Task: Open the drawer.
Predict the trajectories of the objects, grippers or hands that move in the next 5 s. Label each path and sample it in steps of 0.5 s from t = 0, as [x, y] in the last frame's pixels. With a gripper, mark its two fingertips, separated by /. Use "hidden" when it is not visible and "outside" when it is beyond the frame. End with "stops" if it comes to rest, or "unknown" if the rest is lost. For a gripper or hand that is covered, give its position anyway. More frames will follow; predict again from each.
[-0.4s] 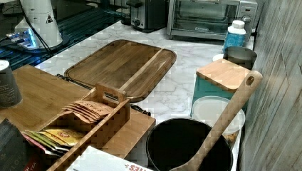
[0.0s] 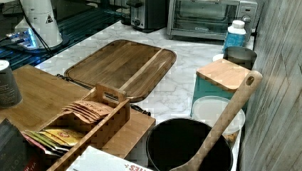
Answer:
black two-finger gripper: outside outside [92, 38]/[129, 36] [91, 52]/[126, 47] [91, 75]/[121, 65] [102, 79]/[129, 68] [106, 83]/[132, 75] [99, 89]/[128, 85] [94, 95]/[126, 93] [93, 98]/[127, 96] [93, 97]/[125, 95]

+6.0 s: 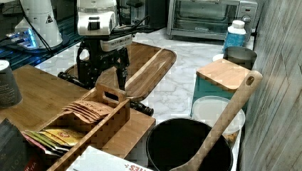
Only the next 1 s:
wooden drawer with black handle: [77, 123] [93, 109] [108, 94]
black two-finger gripper: [93, 95]/[122, 91] [109, 84]/[135, 80] [125, 72]/[147, 69]

